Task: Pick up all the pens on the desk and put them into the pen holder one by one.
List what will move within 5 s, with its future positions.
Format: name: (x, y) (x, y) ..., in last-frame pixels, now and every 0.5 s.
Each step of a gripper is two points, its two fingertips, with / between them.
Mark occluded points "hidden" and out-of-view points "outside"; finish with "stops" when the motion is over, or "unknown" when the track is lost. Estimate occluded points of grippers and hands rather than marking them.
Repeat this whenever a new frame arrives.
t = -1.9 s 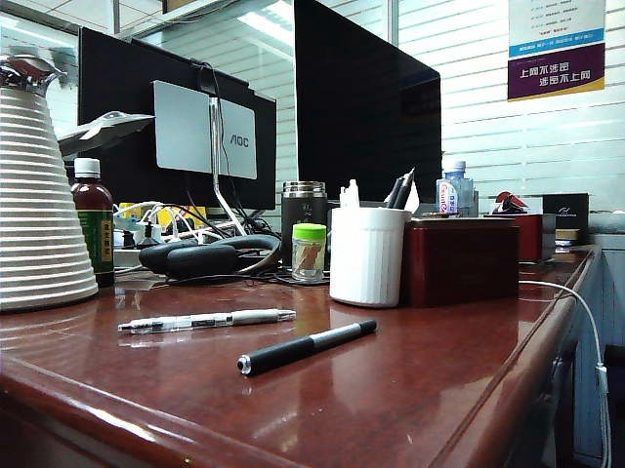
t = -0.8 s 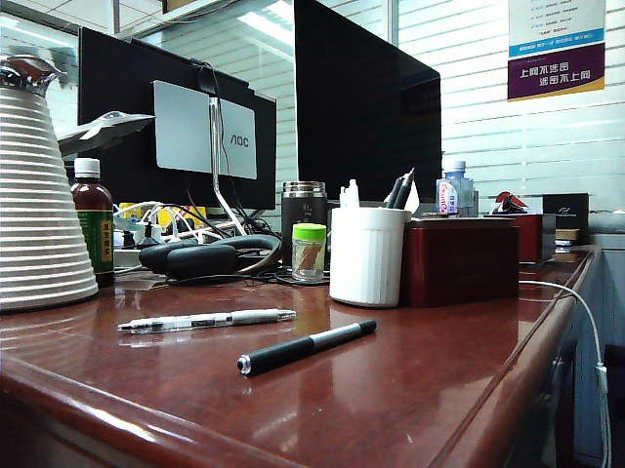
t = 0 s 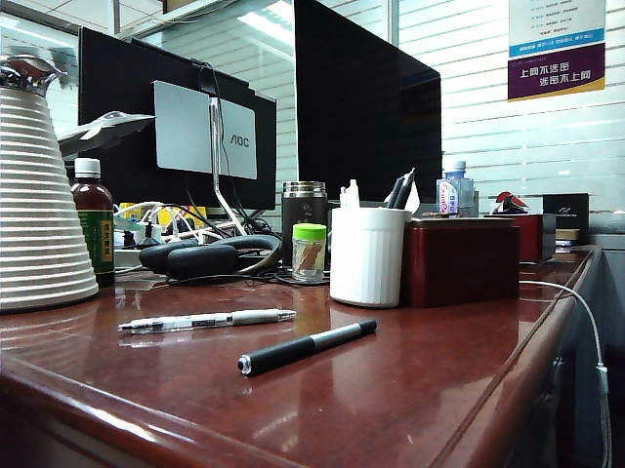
white and clear pen: (206, 320) (206, 320) (206, 320) (206, 320) (206, 320) (206, 320) (205, 320) (246, 217) (293, 59) (327, 84) (350, 155)
robot's left gripper: outside (75, 134)/(123, 127) (128, 268)/(173, 281) (192, 255)/(232, 266) (202, 306)/(237, 312) (214, 320)/(249, 329) (237, 325)/(238, 325) (256, 259)/(258, 259) outside (347, 68)/(348, 65) (349, 136)/(351, 134)
robot's right gripper: outside outside (393, 19)/(443, 50) (382, 77)/(431, 99) (382, 76)/(429, 97) (382, 76)/(429, 96) (382, 77)/(429, 97) (381, 76)/(429, 96) outside/(461, 1) outside outside

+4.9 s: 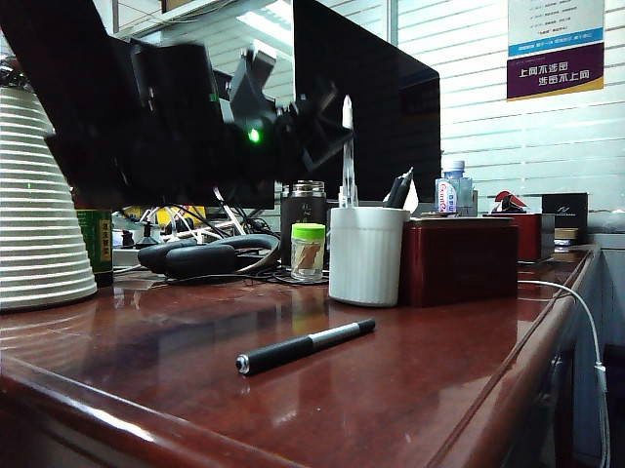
white and clear pen: (349, 156) (354, 154) (358, 203) (358, 231) (357, 232) (357, 232) (357, 232) hidden hidden hidden (352, 233)
black and silver pen: (308, 346) (308, 346) (308, 346) (308, 346) (308, 346) (308, 346) (308, 346) (308, 346) (317, 346) (325, 345) (321, 222)
robot's left gripper: (350, 133)/(351, 131) (353, 127)/(355, 125) (365, 148)/(369, 145) (363, 88)/(382, 68) (289, 24)/outside (97, 155)/(131, 141) (91, 161)/(129, 146) (84, 164)/(121, 149) stops
robot's right gripper: outside outside outside outside (433, 4)/(477, 28) (359, 177)/(379, 167) (351, 332)/(348, 289) (311, 351)/(312, 308) (318, 361)/(317, 338) (320, 362)/(319, 356) (271, 274)/(275, 272)

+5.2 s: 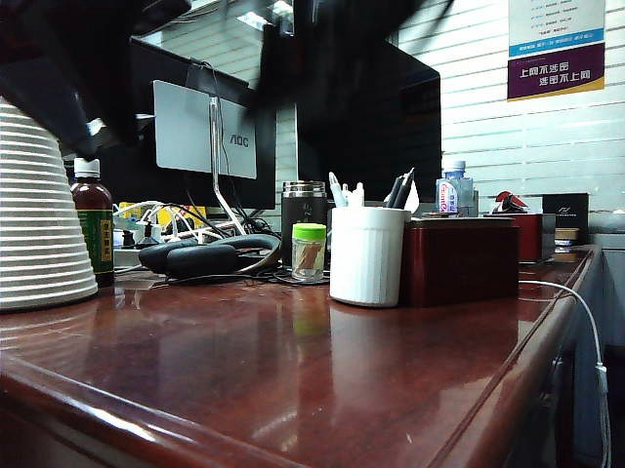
black and silver pen: (317, 127) (343, 23) (353, 105) (359, 128) (367, 223) (367, 232) stops
robot's left gripper: (95, 158)/(132, 145) (136, 137)/(174, 123) (163, 135)/(202, 122) (178, 171)/(217, 162) (182, 170)/(221, 161) (166, 46)/(167, 46) outside outside (20, 144)/(20, 144) (19, 173)/(19, 173) (8, 204)/(9, 203)
robot's right gripper: (240, 137)/(245, 138) (335, 10)/(341, 13) (351, 104)/(357, 107) (355, 137)/(361, 139) (343, 135)/(365, 143) outside outside outside outside outside outside

